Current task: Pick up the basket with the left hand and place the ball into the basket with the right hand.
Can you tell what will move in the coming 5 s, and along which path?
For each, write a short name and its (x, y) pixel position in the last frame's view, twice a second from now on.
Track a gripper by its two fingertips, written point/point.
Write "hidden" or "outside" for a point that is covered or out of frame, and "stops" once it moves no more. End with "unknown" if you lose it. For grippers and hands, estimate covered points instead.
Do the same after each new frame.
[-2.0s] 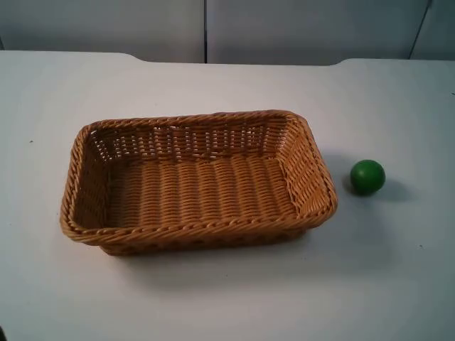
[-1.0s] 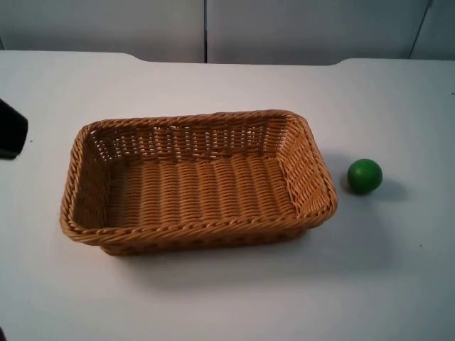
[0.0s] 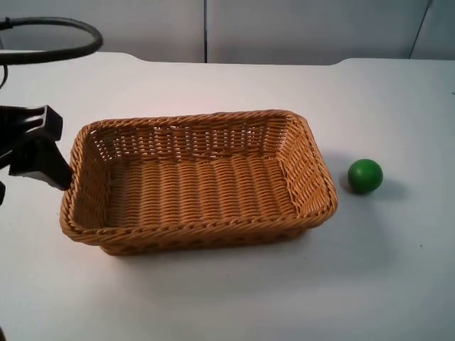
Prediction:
brown wicker basket: (197, 182) (197, 182) (194, 182) (181, 176) (184, 150) (182, 135) (179, 121) (184, 119) (189, 121) (193, 122) (197, 124)
left gripper: (68, 187)/(0, 213) (82, 205)/(18, 223) (88, 201)/(37, 212) (83, 211)/(65, 212) (83, 195)/(65, 198) (75, 184)/(57, 187) (68, 172)/(49, 176) (70, 170)/(51, 174) (74, 172)/(55, 176) (76, 173)/(57, 177) (79, 175)/(60, 180)

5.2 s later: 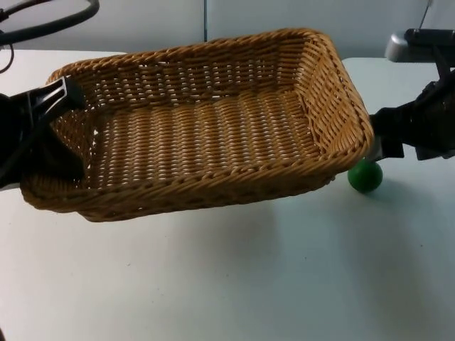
brown wicker basket: (199, 124) (197, 127) (193, 131) (192, 134) (190, 137) (187, 135) (191, 125) (192, 119) (190, 119) (188, 129) (187, 136)
green ball: (365, 176) (359, 182) (354, 188) (367, 148) (354, 44) (270, 19) (237, 76) (187, 125) (100, 158) (91, 176) (88, 183)
right gripper: (365, 159)/(370, 135) (348, 166)/(357, 142) (334, 178)/(350, 154) (344, 161)/(369, 137) (329, 54)/(359, 38) (246, 20)/(281, 18) (213, 80)/(250, 72) (191, 119)/(229, 108) outside outside outside

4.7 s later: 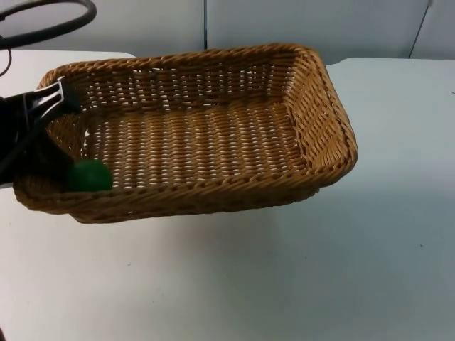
brown wicker basket: (187, 133) (186, 139) (178, 170) (186, 172) (188, 185) stops
green ball: (89, 181) (87, 185) (85, 209) (99, 204) (105, 215) (110, 219) (109, 215) (115, 191) (119, 171) stops
left gripper: (72, 177)/(53, 181) (72, 180)/(53, 184) (70, 204)/(52, 207) (84, 199)/(66, 203) (91, 206)/(67, 211) (104, 194)/(53, 204) (116, 164)/(55, 178) (83, 146)/(24, 167) (56, 132)/(0, 158) outside outside

